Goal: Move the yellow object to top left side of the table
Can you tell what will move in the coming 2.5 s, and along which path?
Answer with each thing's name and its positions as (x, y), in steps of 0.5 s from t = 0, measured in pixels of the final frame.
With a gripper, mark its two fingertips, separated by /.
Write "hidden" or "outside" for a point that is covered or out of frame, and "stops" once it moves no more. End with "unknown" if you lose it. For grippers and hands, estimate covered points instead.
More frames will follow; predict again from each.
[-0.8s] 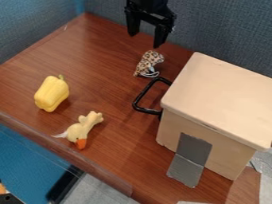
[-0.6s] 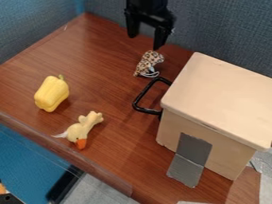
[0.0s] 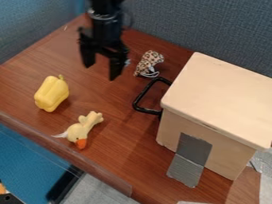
yellow bell pepper: (52, 93) (54, 94) (54, 94) (69, 74) (83, 58) (97, 48)
black robot gripper: (89, 66)/(113, 80) (59, 80)/(84, 92) (42, 92)/(68, 102) (57, 72)/(83, 83) (72, 58)/(96, 66) (87, 50)/(109, 56)

